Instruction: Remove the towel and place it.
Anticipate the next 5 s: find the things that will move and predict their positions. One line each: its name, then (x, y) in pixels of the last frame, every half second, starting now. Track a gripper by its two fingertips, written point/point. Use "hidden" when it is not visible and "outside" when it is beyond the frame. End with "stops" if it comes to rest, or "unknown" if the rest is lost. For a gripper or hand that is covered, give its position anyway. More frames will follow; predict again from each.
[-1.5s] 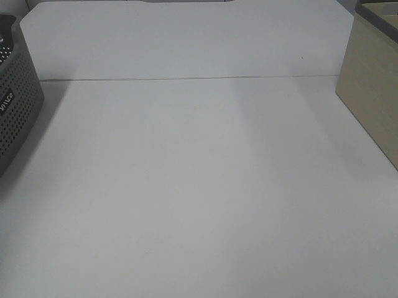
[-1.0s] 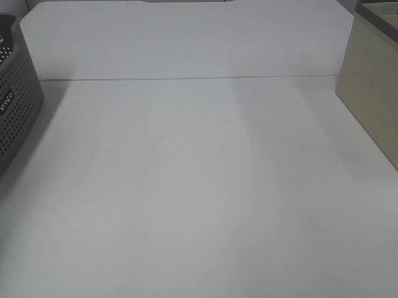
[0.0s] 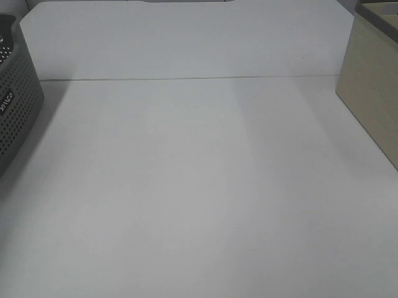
blue towel: hidden hidden hidden (9, 29) (57, 38) (62, 43) (84, 46) (112, 54) (121, 58) (123, 60) (121, 63)
right gripper: outside outside outside outside outside outside (368, 123)/(384, 113) (296, 71)/(315, 56) (247, 54)/(259, 37) (204, 42)/(217, 23) (152, 84)/(168, 67)

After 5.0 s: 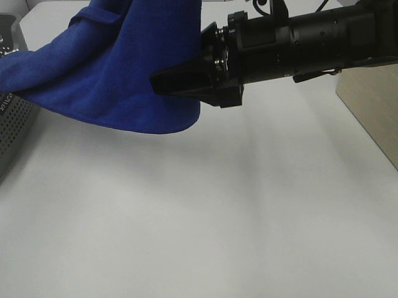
blue towel: (121, 63) (127, 66) (138, 64) (149, 62) (168, 63) (235, 80) (227, 80) (215, 78) (201, 74) (192, 52) (188, 29)
right gripper: (152, 84)/(168, 67) (177, 126)/(181, 119) (204, 116)/(205, 110) (230, 102)/(231, 95) (254, 89)/(252, 83) outside outside outside outside outside outside

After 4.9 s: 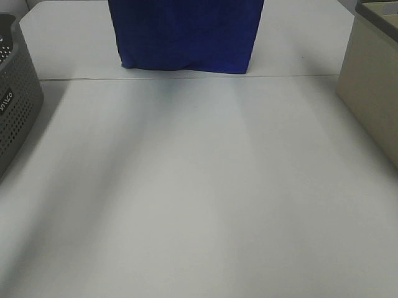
blue towel: (186, 28) (201, 36) (213, 56) (207, 86) (195, 121) (193, 167) (193, 191) (195, 201) (197, 203) (199, 205) (199, 206)
left gripper: outside outside outside (112, 81)/(117, 81) (69, 149)/(77, 147) (41, 236)/(50, 234) (29, 281)/(40, 279) (26, 297)/(37, 296) outside outside outside
right gripper: outside outside (297, 30)/(302, 32) (315, 80)/(320, 82) (325, 165)/(332, 168) (343, 240)/(351, 243) outside outside outside outside outside

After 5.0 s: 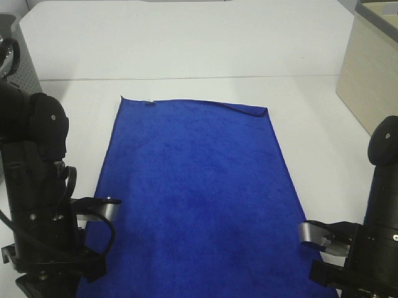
left gripper: outside outside outside outside (48, 236)/(73, 243) (33, 123)/(69, 126) (25, 110)/(59, 109) (60, 106)/(90, 102) (80, 110)/(108, 104) (96, 112)/(122, 105) (104, 115)/(129, 108)
right gripper: outside outside outside outside (316, 249)/(357, 249) (280, 108)/(312, 112) (275, 71)/(304, 80) (277, 87)/(307, 94) (273, 99)/(302, 105) (263, 105)/(289, 109) (259, 108)/(284, 111)

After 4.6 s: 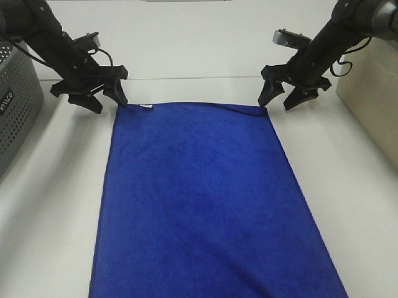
blue towel: (204, 208) (204, 208) (204, 208) (205, 208) (206, 209) (206, 209) (207, 209) (207, 203) (209, 195) (212, 189) (214, 189)
left gripper: (99, 113)/(125, 106) (106, 115)/(130, 108) (114, 116)/(138, 110) (125, 114)/(149, 109) (142, 113)/(157, 110) (148, 114)/(153, 112) (149, 114)/(152, 112) (149, 97)/(153, 95) (155, 77)/(159, 74) (164, 62)/(168, 59) (174, 70)/(177, 66)
right gripper: (261, 106)/(287, 109) (258, 108)/(283, 111) (251, 109)/(275, 110) (238, 107)/(260, 107) (233, 108)/(251, 108) (246, 111)/(252, 111) (248, 111)/(252, 112) (250, 100)/(254, 101) (244, 81)/(247, 83) (238, 66)/(241, 69) (244, 69)/(246, 72)

